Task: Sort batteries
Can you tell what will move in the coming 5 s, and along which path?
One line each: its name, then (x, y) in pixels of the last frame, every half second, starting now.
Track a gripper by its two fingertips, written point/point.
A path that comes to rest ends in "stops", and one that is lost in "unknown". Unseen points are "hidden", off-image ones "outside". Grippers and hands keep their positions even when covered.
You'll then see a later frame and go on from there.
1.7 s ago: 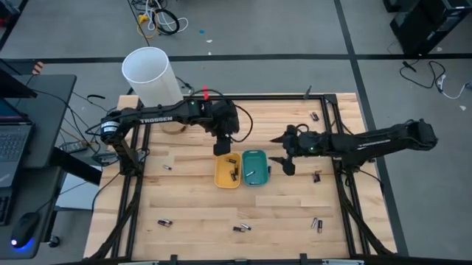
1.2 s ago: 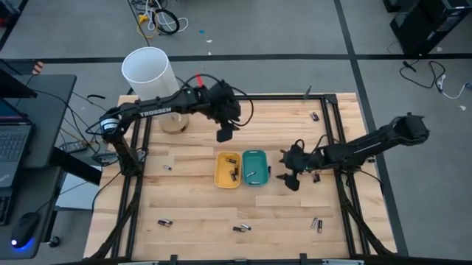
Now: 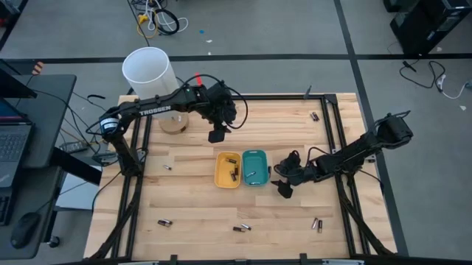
black and copper battery: (269, 171) (269, 171) (269, 171) (270, 169) (275, 158) (246, 154) (238, 159) (232, 166) (226, 178) (222, 180) (223, 180)
robot's left gripper: (232, 124)/(231, 132) (233, 123)/(232, 132) (232, 123)/(232, 132) (234, 127)/(233, 135) (237, 122)/(236, 130) (235, 117)/(236, 125) (224, 108)/(225, 117) (218, 111)/(220, 119) (207, 131)/(207, 139) (210, 157)/(209, 165) (207, 160)/(206, 171)
robot's right gripper: (271, 182)/(276, 168) (269, 179)/(271, 164) (267, 179)/(269, 167) (270, 177)/(273, 168) (270, 162)/(274, 153) (244, 160)/(245, 148) (235, 165)/(234, 154) (231, 163)/(230, 149) (239, 141)/(241, 127) (255, 133)/(258, 118) (257, 133)/(260, 120)

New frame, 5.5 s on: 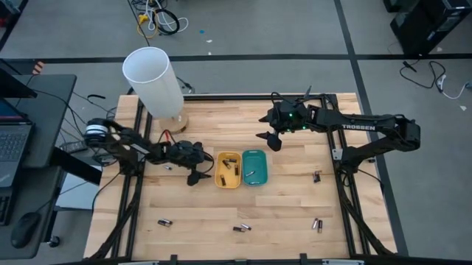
robot's left gripper: (213, 161)/(211, 177) (217, 163)/(216, 179) (218, 163)/(217, 179) (218, 166)/(217, 178) (218, 166)/(218, 175) (220, 164)/(221, 173) (222, 154)/(223, 164) (244, 153)/(244, 163) (262, 154)/(262, 166) (261, 145)/(263, 161) (267, 133)/(271, 149)
robot's right gripper: (257, 135)/(260, 122) (258, 136)/(261, 123) (258, 136)/(261, 124) (258, 136)/(261, 124) (258, 136)/(261, 124) (258, 136)/(261, 124) (258, 138)/(260, 126) (265, 139)/(267, 127) (286, 154)/(287, 143) (290, 156)/(290, 145) (305, 167)/(305, 156)

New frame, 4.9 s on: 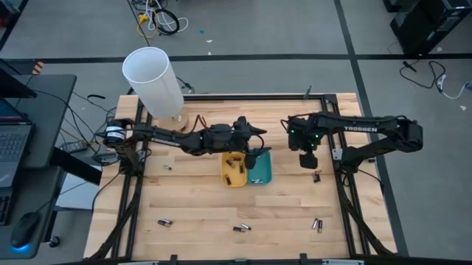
black and copper battery: (318, 177) (318, 177) (318, 177) (318, 177) hidden hidden hidden hidden hidden (243, 160) (234, 155)
slim dark battery: (314, 178) (314, 178) (314, 178) (314, 178) hidden hidden hidden hidden hidden (294, 180) (294, 180)
robot's left gripper: (267, 132)/(271, 148) (266, 134)/(271, 149) (266, 133)/(271, 148) (265, 125)/(270, 140) (265, 125)/(270, 140) (265, 125)/(270, 140) (265, 123)/(270, 138) (263, 114)/(268, 127) (247, 110)/(252, 118) (224, 122)/(229, 129) (214, 134)/(219, 141)
robot's right gripper: (302, 163)/(301, 152) (306, 163)/(313, 156) (313, 161)/(320, 159) (312, 172)/(317, 168) (320, 180)/(325, 173) (313, 183)/(318, 176) (315, 181)/(316, 180) (303, 172)/(304, 171) (267, 154)/(268, 152) (241, 160)/(241, 159) (231, 157)/(232, 152)

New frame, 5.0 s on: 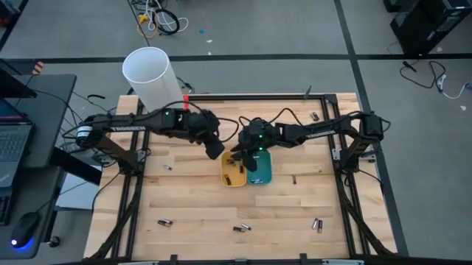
black and copper battery: (234, 155) (235, 173) (235, 173) (233, 172) (232, 171) (232, 171) (232, 171) (232, 171) hidden hidden hidden
robot's left gripper: (214, 134)/(219, 141) (199, 145)/(204, 151) (169, 169)/(172, 176) (160, 171)/(162, 178) (165, 166)/(168, 174) (167, 162)/(170, 172) (167, 165)/(167, 170) (170, 165)/(170, 167) (205, 158)/(206, 159) (251, 159)/(251, 160) (257, 156)/(259, 159)
robot's right gripper: (231, 157)/(232, 152) (237, 154)/(237, 148) (243, 140)/(243, 134) (247, 141)/(247, 135) (248, 143)/(248, 137) (248, 143)/(248, 137) (247, 145)/(248, 140) (247, 147)/(248, 144) (257, 149)/(258, 145) (277, 136)/(279, 132) (287, 127)/(290, 123)

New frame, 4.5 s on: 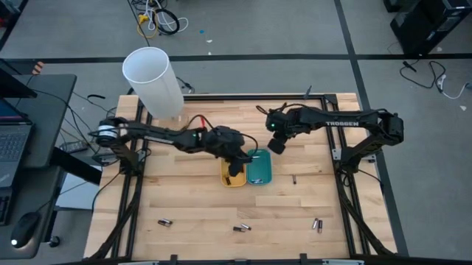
robot's left gripper: (251, 159)/(251, 160) (257, 156)/(259, 159) (264, 145)/(267, 149) (265, 145)/(268, 150) (265, 146)/(267, 151) (265, 147)/(267, 152) (264, 145)/(267, 150) (264, 146)/(267, 151) (264, 147)/(266, 151) stops
robot's right gripper: (277, 136)/(279, 132) (287, 127)/(290, 123) (293, 115)/(297, 112) (310, 112)/(315, 110) (310, 114)/(313, 113) (307, 118)/(311, 117) (308, 114)/(312, 113) (306, 114)/(311, 114) (308, 107)/(312, 109) (300, 106)/(302, 106) (313, 109)/(314, 109)

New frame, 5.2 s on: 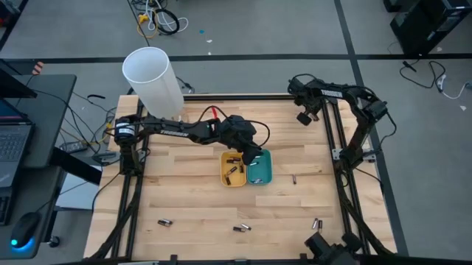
black and copper battery: (316, 116) (314, 117) (314, 125) (314, 132) hidden hidden hidden hidden (236, 163) (231, 169) (230, 169)
silver battery: (313, 117) (311, 119) (309, 135) (307, 151) (306, 165) (305, 176) (304, 185) (303, 192) (303, 197) (303, 201) (303, 205)
robot's left gripper: (261, 149)/(263, 154) (262, 153)/(264, 158) (262, 151)/(264, 156) (264, 144)/(267, 148) (265, 144)/(267, 148) (265, 143)/(267, 147) (253, 126)/(256, 130) (240, 113)/(244, 118) (236, 113)/(240, 117) (236, 117)/(240, 122) (232, 124)/(235, 129)
robot's right gripper: (316, 111)/(316, 111) (313, 115)/(313, 115) (301, 117)/(301, 117) (311, 130)/(313, 124) (318, 144)/(319, 136) (313, 143)/(314, 142) (272, 135)/(273, 134) (241, 151)/(241, 149) (236, 158)/(236, 154) (245, 147)/(246, 137) (272, 137)/(274, 129)

